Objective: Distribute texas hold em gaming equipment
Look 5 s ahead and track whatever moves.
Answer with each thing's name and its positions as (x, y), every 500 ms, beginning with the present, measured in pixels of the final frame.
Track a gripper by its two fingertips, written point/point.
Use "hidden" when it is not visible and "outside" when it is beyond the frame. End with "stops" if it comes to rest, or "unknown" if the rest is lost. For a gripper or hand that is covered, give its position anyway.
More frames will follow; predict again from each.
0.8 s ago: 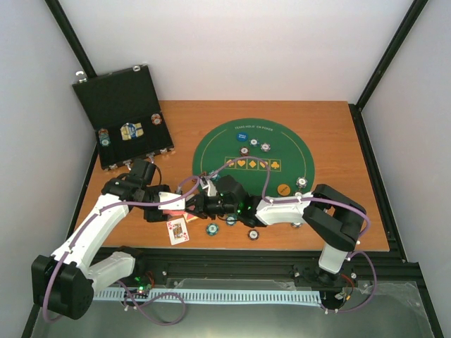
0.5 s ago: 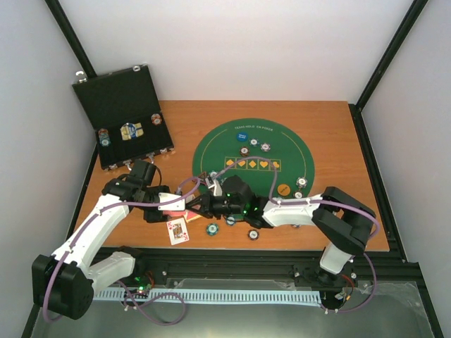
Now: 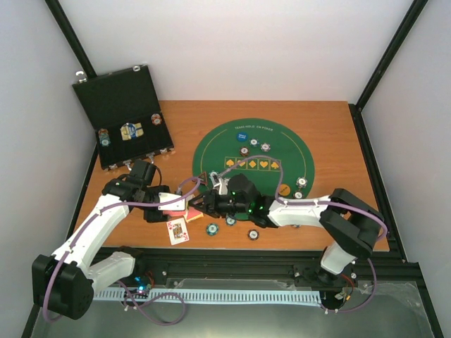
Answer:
robot's right gripper: (189, 203)/(194, 207) (179, 208)/(180, 209) (180, 208)/(181, 209) (183, 208)/(184, 208) (201, 200)/(202, 200) (213, 194)/(213, 194) (211, 172)/(232, 172) (232, 166)/(233, 165) (241, 157)/(242, 157) (242, 155)/(253, 155) (249, 156)/(250, 156)

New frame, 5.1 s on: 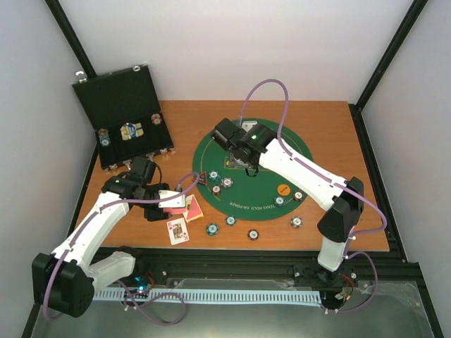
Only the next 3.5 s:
red-backed deck of playing cards: (175, 208) (178, 205) (181, 203) (183, 200) (162, 205) (156, 206) stops
robot's left gripper: (171, 198)/(171, 215) (171, 198)/(171, 215) (175, 196)/(176, 211) (175, 195)/(177, 209) (170, 182)/(177, 206) (147, 154)/(170, 166) (140, 157)/(165, 160) (132, 157)/(157, 155)
robot's right gripper: (248, 156)/(249, 156) (247, 157)/(248, 157) (253, 159)/(255, 159) (252, 160)/(254, 160) (240, 158)/(266, 161) (241, 163)/(270, 165) (256, 162)/(257, 162) (248, 162)/(270, 164)

